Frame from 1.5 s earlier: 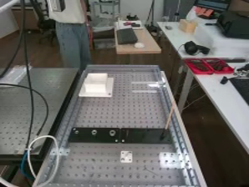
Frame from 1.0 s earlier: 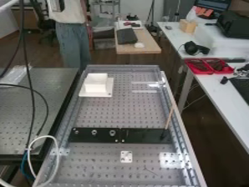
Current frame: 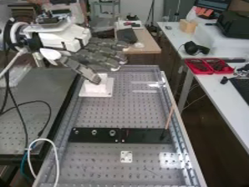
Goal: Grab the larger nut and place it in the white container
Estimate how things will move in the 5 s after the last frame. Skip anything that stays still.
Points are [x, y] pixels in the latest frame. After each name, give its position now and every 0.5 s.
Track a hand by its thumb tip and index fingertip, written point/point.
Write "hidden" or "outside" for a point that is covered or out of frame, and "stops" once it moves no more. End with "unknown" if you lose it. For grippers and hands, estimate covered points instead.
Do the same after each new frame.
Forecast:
white and grey robot hand: [104, 64]/[121, 56] [98, 92]/[110, 90] [92, 121]/[99, 123] [90, 126]/[98, 128] [90, 129]/[97, 131] [92, 130]/[99, 131] [93, 132]/[99, 134] [92, 132]/[98, 132] [91, 128]/[99, 127] [92, 130]/[99, 128] [92, 132]/[98, 131]
human hand, in black glove on the left: outside outside [70, 27]/[77, 26] [71, 29]/[77, 29] [71, 31]/[77, 31] [72, 32]/[77, 32] [72, 33]/[78, 33] [72, 33]/[78, 32] [71, 32]/[77, 31] [72, 33]/[77, 33] [72, 34]/[77, 34]

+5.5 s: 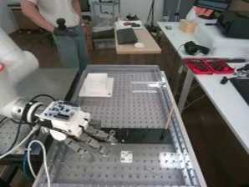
white and grey robot hand: [92, 132]/[98, 131] [92, 132]/[98, 131] [93, 129]/[98, 128] [95, 107]/[101, 105] [99, 72]/[104, 70] [102, 56]/[107, 55] [101, 53]/[107, 52] [100, 61]/[105, 59] [98, 73]/[103, 71] [95, 71]/[103, 68] [96, 50]/[108, 44]
human hand, in black glove on the left: [72, 34]/[77, 34] [72, 34]/[78, 34] [73, 31]/[78, 31] [73, 20]/[79, 18] [74, 14]/[80, 10] [75, 11]/[80, 8] [74, 10]/[80, 8] [73, 17]/[78, 15] [72, 20]/[78, 18] [72, 13]/[78, 10] outside
human hand, bare on the right: [84, 32]/[84, 37] [84, 32]/[85, 37] [84, 32]/[85, 37] [85, 32]/[85, 38] [86, 32]/[86, 38] [88, 32]/[88, 38] [89, 32]/[89, 38] [91, 32]/[90, 38] [92, 33]/[91, 39] [95, 34]/[94, 39] [112, 34]/[116, 35]

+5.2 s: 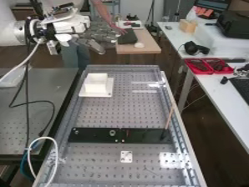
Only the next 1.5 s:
robot's hand: [99, 56] [93, 61] [96, 66] [94, 65]

